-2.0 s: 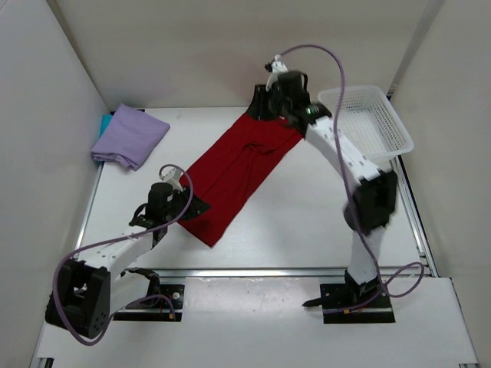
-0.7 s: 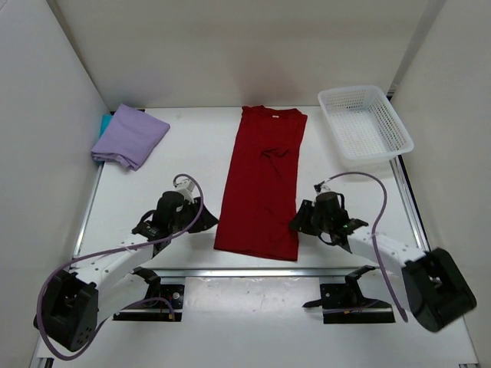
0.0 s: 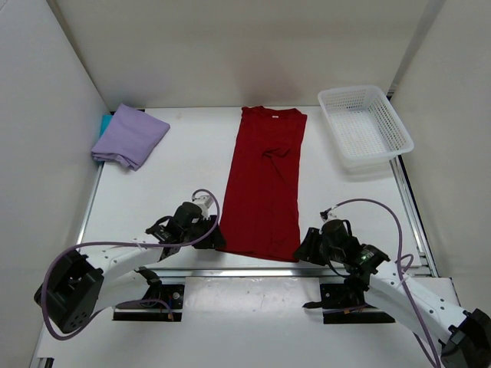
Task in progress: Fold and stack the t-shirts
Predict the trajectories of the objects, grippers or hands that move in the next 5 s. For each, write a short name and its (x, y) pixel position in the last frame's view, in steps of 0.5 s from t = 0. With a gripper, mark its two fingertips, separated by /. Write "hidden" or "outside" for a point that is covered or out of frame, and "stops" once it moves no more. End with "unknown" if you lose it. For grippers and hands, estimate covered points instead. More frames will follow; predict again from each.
red t-shirt: (265, 184) (264, 182) (264, 175) (265, 168) (265, 167) (265, 169) (263, 176) (260, 183) stops
robot's left gripper: (216, 242)/(225, 243) (221, 257)/(221, 257) (225, 200)/(225, 200) (235, 159)/(235, 159) (227, 162)/(232, 160) (235, 199)/(236, 198) (223, 227)/(225, 226) (230, 224)/(233, 224) (227, 224)/(230, 223) (211, 233)/(220, 231) (216, 232)/(223, 231)
robot's right gripper: (294, 255)/(302, 257) (290, 271)/(292, 271) (309, 206)/(311, 207) (304, 171)/(306, 172) (301, 160)/(311, 164) (285, 206)/(287, 206) (292, 220)/(295, 220) (259, 199)/(260, 199) (263, 174)/(265, 174) (283, 200)/(291, 200) (293, 228)/(301, 230)

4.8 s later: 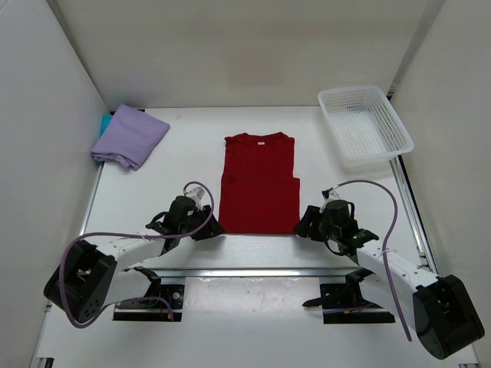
red t-shirt: (259, 185) (259, 185) (258, 191) (259, 192) (261, 180) (262, 168) (262, 169) (258, 177) (256, 181) (244, 157) (214, 105)
robot's left gripper: (216, 232)/(224, 231) (219, 231)/(222, 231) (218, 232)/(218, 232) (209, 241)/(209, 241) (221, 158)/(221, 158) (217, 140)/(221, 137) (241, 183)/(243, 182) (224, 203)/(229, 200) (211, 194)/(224, 186) (241, 174)/(241, 174) (208, 93)/(208, 93)
robot's right gripper: (294, 229)/(305, 231) (293, 228)/(298, 230) (292, 230)/(293, 230) (289, 253)/(290, 253) (302, 165)/(303, 166) (292, 138)/(301, 143) (280, 175)/(281, 175) (280, 193)/(282, 194) (284, 197)/(294, 199) (289, 201)/(298, 203) (289, 203)/(298, 206)

